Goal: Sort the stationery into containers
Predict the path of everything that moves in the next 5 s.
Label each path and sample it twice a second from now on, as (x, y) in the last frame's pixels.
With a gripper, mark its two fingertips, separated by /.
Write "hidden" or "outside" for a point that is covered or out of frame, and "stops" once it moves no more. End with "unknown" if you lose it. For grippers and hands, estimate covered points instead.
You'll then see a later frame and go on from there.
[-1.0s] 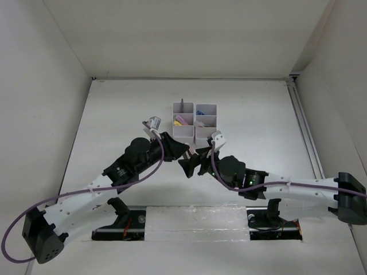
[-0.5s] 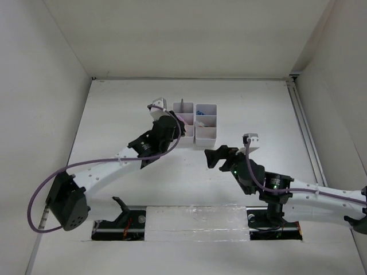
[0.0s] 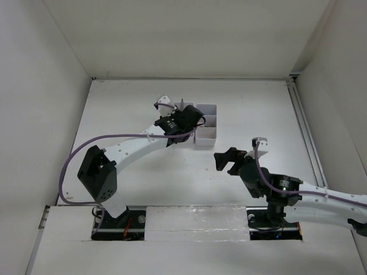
robot's left gripper: (177, 123)/(180, 120) (176, 129)/(180, 126) (175, 131)/(177, 127) (177, 132)/(179, 128) (177, 127)/(179, 124) (177, 127)/(180, 123) (177, 129)/(179, 125) (176, 132)/(178, 128) (177, 131)/(179, 127) (177, 131)/(179, 128) (177, 133)/(181, 124)
robot's right gripper: (215, 153)/(234, 155) (217, 154)/(235, 155) (216, 155)/(234, 156) (215, 157)/(233, 157) (214, 158)/(232, 157) (215, 158)/(232, 157) (215, 159)/(232, 157) (216, 159)/(233, 157) stops

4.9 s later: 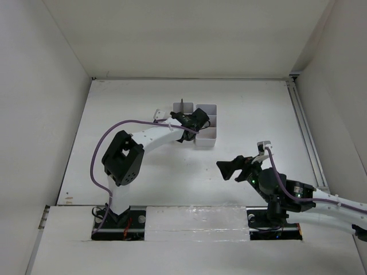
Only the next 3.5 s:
robot's left gripper: (177, 133)/(181, 125) (178, 131)/(183, 119) (167, 129)/(181, 112) (130, 135)/(151, 121) (102, 148)/(123, 138) (87, 155)/(104, 145) stops
robot's right gripper: (217, 162)/(234, 159) (217, 162)/(233, 159) (220, 155)/(238, 153) (229, 147)/(251, 147) (258, 146)/(278, 149) (272, 147)/(288, 150) stops

